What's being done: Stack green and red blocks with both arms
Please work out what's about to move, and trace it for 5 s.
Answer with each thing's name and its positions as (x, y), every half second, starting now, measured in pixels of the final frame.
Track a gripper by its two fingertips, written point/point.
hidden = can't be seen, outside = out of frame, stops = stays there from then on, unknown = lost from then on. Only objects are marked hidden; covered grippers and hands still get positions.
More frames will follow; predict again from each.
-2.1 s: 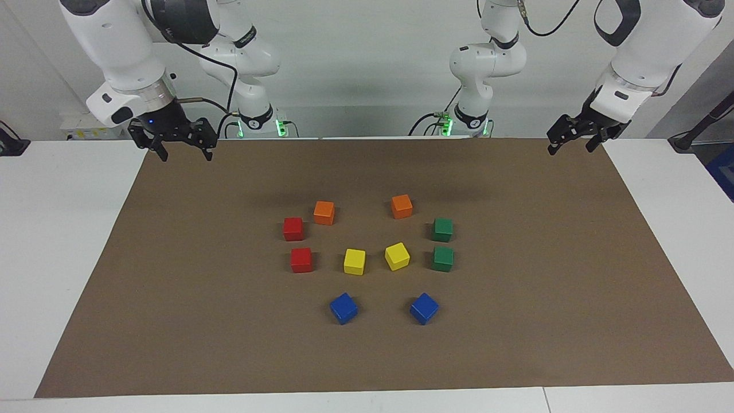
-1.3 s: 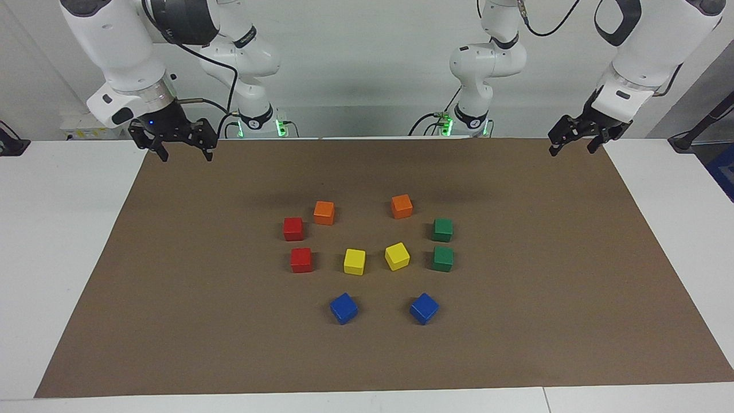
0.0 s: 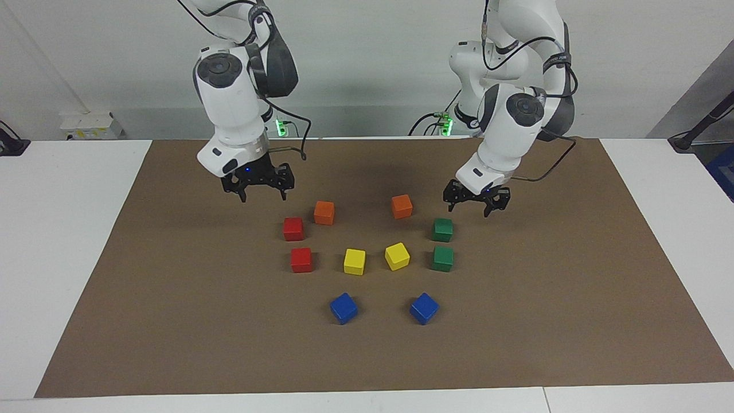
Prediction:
red block: (294, 228) (294, 228) (294, 228) (294, 228) (294, 228) (278, 233) (249, 241) (208, 253) (208, 258) stops
green block: (442, 231) (442, 231) (442, 231) (442, 231) (442, 231) (468, 220) (509, 208) (556, 201) (545, 211) stops
robot's left gripper: (453, 210)/(485, 214) (442, 222)/(473, 227) (432, 230)/(462, 235) (428, 232)/(458, 236) (434, 232)/(450, 234) (443, 230)/(461, 231) (506, 203)/(524, 202) (546, 201)/(563, 202) (535, 211)/(552, 212) stops
robot's right gripper: (245, 199)/(282, 197) (263, 216)/(296, 214) (271, 224)/(303, 224) (273, 228)/(304, 229) (278, 228)/(308, 228) (283, 228)/(300, 228) (228, 241)/(247, 239) (200, 250)/(219, 248) (200, 255)/(219, 253) stops

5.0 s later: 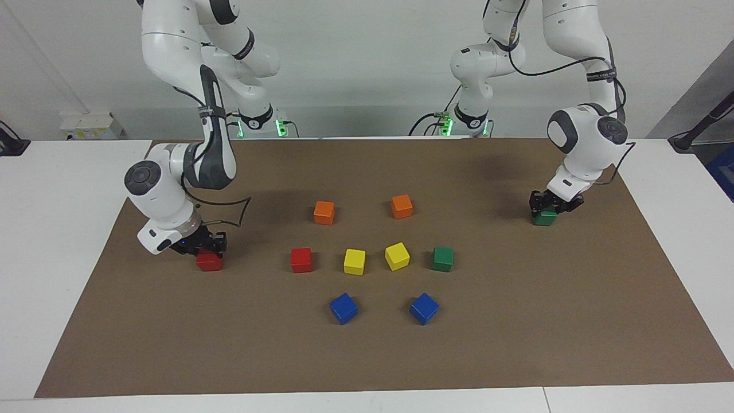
red block: (300, 260) (300, 260) (300, 260) (300, 260) (300, 260) (300, 260) (301, 260) (296, 257) (257, 241) (203, 233) (198, 241)
green block: (442, 259) (442, 259) (442, 259) (442, 259) (442, 259) (442, 259) (441, 259) (443, 259) (473, 247) (541, 212) (558, 205)
robot's left gripper: (536, 216)/(553, 216) (536, 214)/(565, 216) (542, 212)/(576, 215) (471, 227)/(505, 233) (437, 246)/(469, 253) (431, 254)/(462, 261) (424, 253)/(454, 260) (432, 256)/(449, 259) (459, 245)/(478, 248) (534, 204)/(553, 204) (551, 202)/(569, 203)
robot's right gripper: (201, 257)/(220, 256) (187, 254)/(221, 251) (199, 227)/(239, 224) (286, 242)/(322, 240) (284, 252)/(319, 251) (286, 255)/(319, 253) (286, 256)/(316, 254) (293, 256)/(312, 255) (239, 233)/(261, 232) (186, 228)/(208, 226) (186, 237)/(208, 236)

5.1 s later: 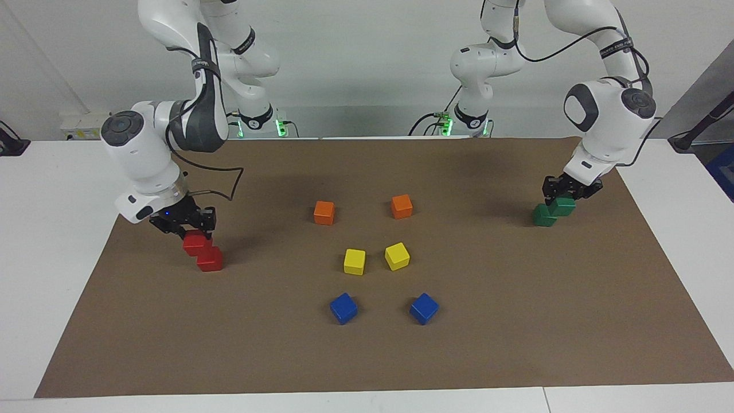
robot's left gripper: (550, 203)/(568, 203) (550, 207)/(568, 208) (545, 207)/(562, 208) (544, 207)/(562, 208) (544, 206)/(561, 207) (537, 205)/(566, 206) (547, 197)/(578, 199) (570, 181)/(604, 181) (569, 159)/(605, 157) (569, 153)/(604, 151) (559, 145)/(595, 143)
robot's right gripper: (187, 238)/(208, 237) (189, 246)/(209, 244) (193, 248)/(213, 246) (193, 248)/(213, 246) (192, 248)/(214, 246) (185, 245)/(219, 243) (173, 214)/(212, 211) (168, 175)/(210, 171) (169, 175)/(210, 171) (167, 176)/(209, 172) (163, 179)/(205, 175)

